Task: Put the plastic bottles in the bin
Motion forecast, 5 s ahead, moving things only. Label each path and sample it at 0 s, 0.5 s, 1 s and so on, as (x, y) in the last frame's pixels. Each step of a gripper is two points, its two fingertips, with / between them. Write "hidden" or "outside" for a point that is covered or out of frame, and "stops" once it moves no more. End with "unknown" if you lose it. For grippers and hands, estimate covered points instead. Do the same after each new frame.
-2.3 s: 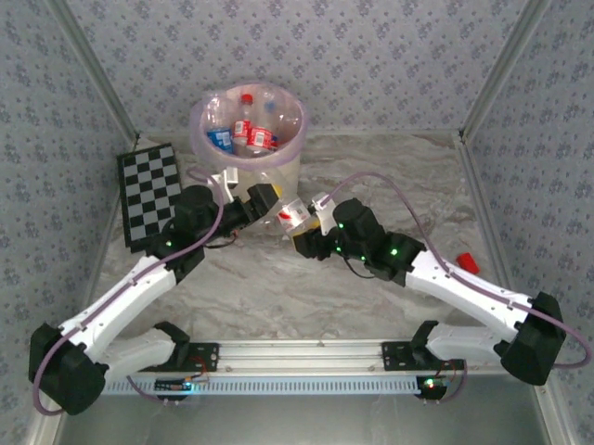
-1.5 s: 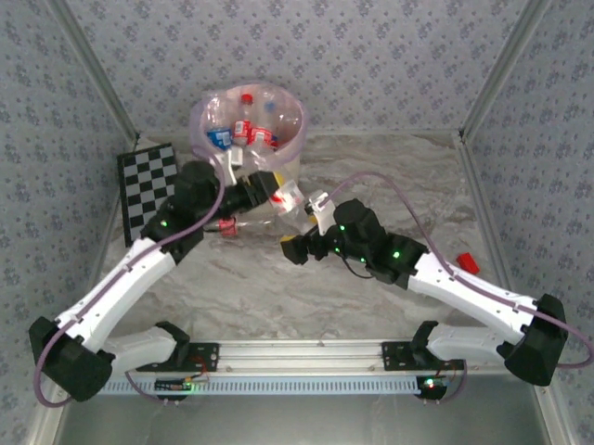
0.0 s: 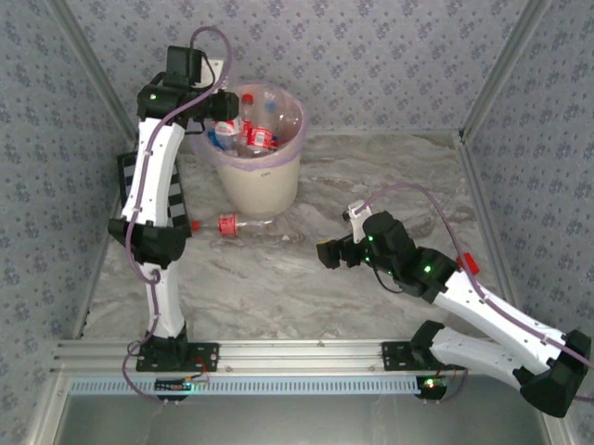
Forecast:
clear cola bottle with red cap and red label: (240, 225) (240, 225) (240, 225) (240, 225) (240, 225) (240, 225) (242, 225) (250, 224) (306, 196) (321, 187) (322, 183)
left gripper: (238, 105)/(221, 100) (241, 98)/(222, 94) (249, 104)/(229, 98) (255, 109)/(234, 102) (242, 112)/(214, 108) (181, 167)/(130, 171) (198, 187)/(157, 184) (200, 179)/(161, 179) (240, 167)/(202, 174) (274, 163)/(242, 170) (304, 162)/(280, 166)
right gripper: (319, 243)/(347, 222) (317, 245)/(345, 222) (315, 247)/(342, 222) (304, 251)/(325, 223) (277, 262)/(283, 230) (254, 255)/(258, 222) (251, 246)/(256, 219) (264, 248)/(269, 223) (319, 230)/(335, 215) (329, 226)/(352, 210) (324, 227)/(353, 208)

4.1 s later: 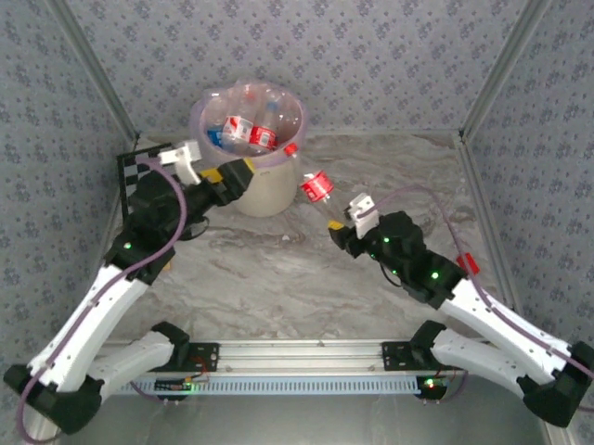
clear bottle with white and red label: (239, 124) (239, 124) (239, 124) (239, 124) (239, 124) (235, 125) (233, 122) (230, 120) (228, 118) stops
clear cola bottle with red cap and red label: (319, 189) (321, 186) (323, 183) (306, 151) (243, 80) (257, 107) (263, 110) (262, 109) (259, 106) (255, 103) (252, 103)
cream bin with purple liner: (252, 149) (252, 149) (252, 149) (252, 149) (252, 149) (251, 149) (249, 149) (246, 148) (243, 147) stops
left gripper: (250, 164)/(212, 173) (280, 163)/(250, 169) (310, 162)/(288, 165) (309, 129)/(290, 131) (250, 60)/(221, 58) (267, 91)/(245, 87) (275, 96)/(252, 92) (276, 95)/(252, 92) (272, 90)/(247, 89) (268, 86)/(243, 86) (269, 89)/(239, 88)
right gripper: (332, 225)/(351, 212) (328, 226)/(352, 210) (323, 227)/(353, 207) (322, 230)/(355, 207) (332, 234)/(362, 212) (336, 238)/(365, 217) (334, 239)/(363, 218) (332, 238)/(359, 217) (329, 235)/(356, 214) (326, 233)/(353, 211) (325, 232)/(352, 210)

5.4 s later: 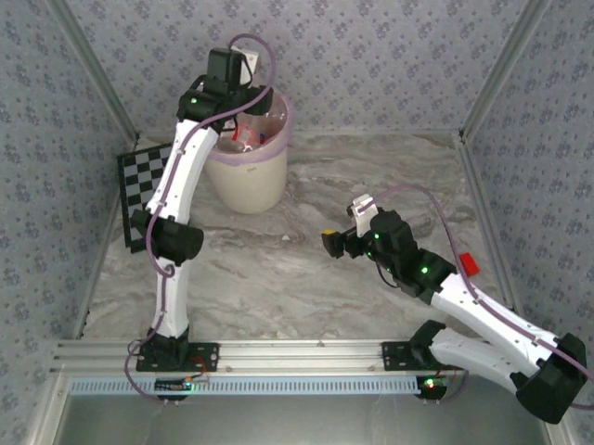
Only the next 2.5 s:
left gripper: (272, 95)/(237, 91) (246, 107)/(206, 100) (203, 203)/(148, 206) (192, 220)/(140, 230) (197, 214)/(148, 222) (202, 209)/(156, 216)
right gripper: (325, 232)/(352, 210) (346, 197)/(373, 179) (387, 203)/(435, 202) (394, 207)/(446, 212) (394, 210)/(442, 213) (394, 211)/(438, 214)

